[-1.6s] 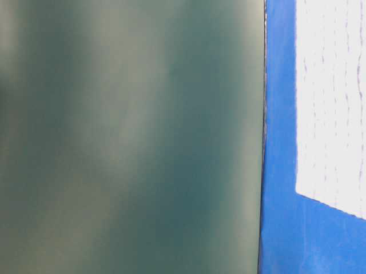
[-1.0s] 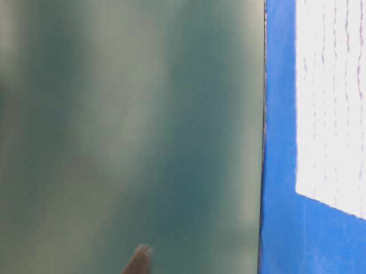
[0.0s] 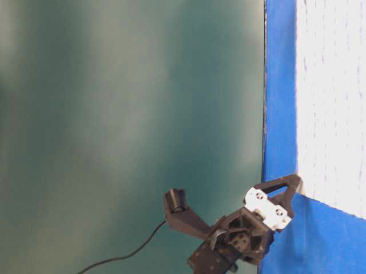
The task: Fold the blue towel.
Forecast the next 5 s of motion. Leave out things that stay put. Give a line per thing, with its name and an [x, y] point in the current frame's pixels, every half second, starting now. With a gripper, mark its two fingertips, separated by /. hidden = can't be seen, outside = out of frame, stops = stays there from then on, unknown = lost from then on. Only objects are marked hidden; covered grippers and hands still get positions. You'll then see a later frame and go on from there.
white towel with blue stripes: [333, 104] [332, 104] [330, 104] [323, 102] [323, 103] [344, 103] [351, 109] [352, 111] stops
robot's left gripper: [279, 193]/[293, 173] [288, 185]/[298, 172] [298, 181]/[300, 179] [274, 180]/[276, 178] [274, 184]/[276, 183] [320, 199]/[323, 200] [352, 215]/[357, 217] [353, 213]/[358, 215] [323, 203]/[363, 216] [305, 203]/[336, 207] [324, 206]/[358, 208]

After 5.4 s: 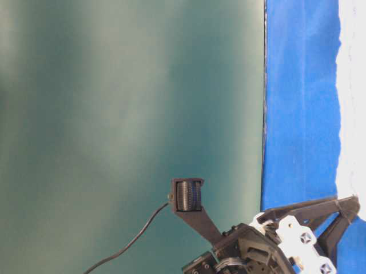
white towel with blue stripes: [352, 110] [352, 108] [321, 122] [311, 107] [304, 73] [294, 31] [262, 6] hidden [320, 54] [321, 60] [323, 66]
robot's left gripper: [334, 200]/[358, 201] [351, 204]/[356, 204] [271, 206]/[274, 206] [250, 190]/[253, 191] [241, 108]/[244, 108] outside outside outside outside outside [244, 147]/[264, 152]
robot's right gripper: outside outside outside outside [206, 4]/outside [191, 58]/[188, 52] [188, 20]/[185, 14] [218, 64]/[214, 58] [230, 100]/[225, 93] [234, 108]/[222, 89] [189, 79]/[181, 64]

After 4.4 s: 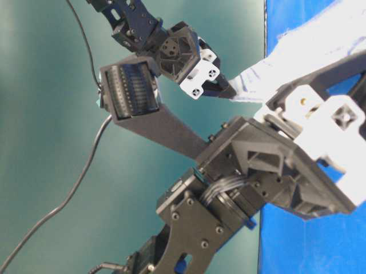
white towel with blue stripes: [320, 58] [323, 64] [326, 71] [327, 73] [327, 73] [327, 73] [326, 73] [323, 73] [320, 73] [322, 70] [331, 66]
robot's left gripper: outside [269, 132]/[299, 138] [180, 194]/[179, 200] [168, 204]/[166, 208] [195, 159]/[201, 141] [252, 135]/[264, 110] [273, 129]/[285, 108] [285, 123]/[286, 121] [258, 118]/[259, 116] [256, 120]/[257, 119] [264, 114]/[265, 112]
robot's right gripper: [232, 105]/[224, 92] [195, 90]/[187, 73] [162, 18]/[161, 20] outside/[166, 3] [202, 32]/[198, 19] [270, 51]/[259, 31] [289, 51]/[280, 35] [291, 53]/[287, 46] [266, 50]/[262, 43] [263, 51]/[260, 45] [266, 25]/[261, 23]

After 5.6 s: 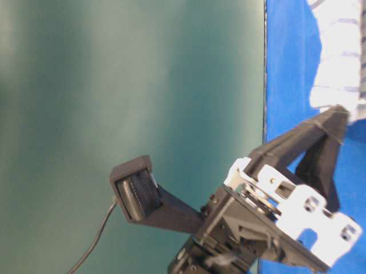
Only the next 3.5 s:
robot's left gripper: [335, 111]/[339, 111] [351, 113]/[355, 114] [353, 110]/outside [284, 129]/[318, 140] [177, 205]/[194, 232] outside outside outside

